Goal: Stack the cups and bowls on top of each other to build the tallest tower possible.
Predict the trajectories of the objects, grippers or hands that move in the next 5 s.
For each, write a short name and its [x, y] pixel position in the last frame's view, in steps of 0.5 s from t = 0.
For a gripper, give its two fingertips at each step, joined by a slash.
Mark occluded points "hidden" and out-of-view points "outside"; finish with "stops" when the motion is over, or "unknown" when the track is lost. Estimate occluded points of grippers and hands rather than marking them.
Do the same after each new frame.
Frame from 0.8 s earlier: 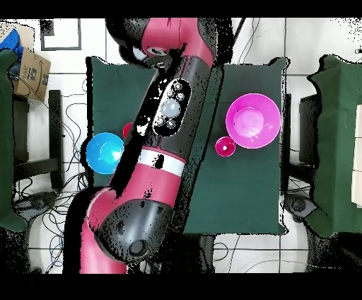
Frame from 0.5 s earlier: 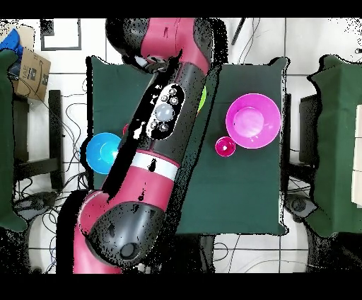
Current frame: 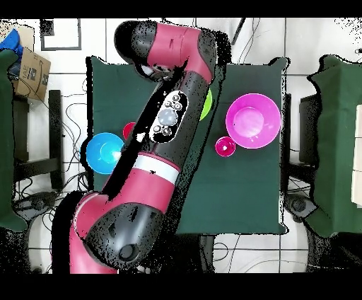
green bowl: [191, 102] hidden hidden hidden hidden hidden [183, 102] [182, 101] [179, 99] stops
gripper: [182, 80]/[182, 80] [182, 79]/[182, 79] [181, 77]/[181, 77] [181, 81]/[181, 81] [182, 86]/[182, 86] [181, 88]/[181, 88] [180, 87]/[180, 87] [178, 84]/[178, 84] [176, 81]/[176, 81] [175, 81]/[175, 81] [172, 84]/[172, 84]

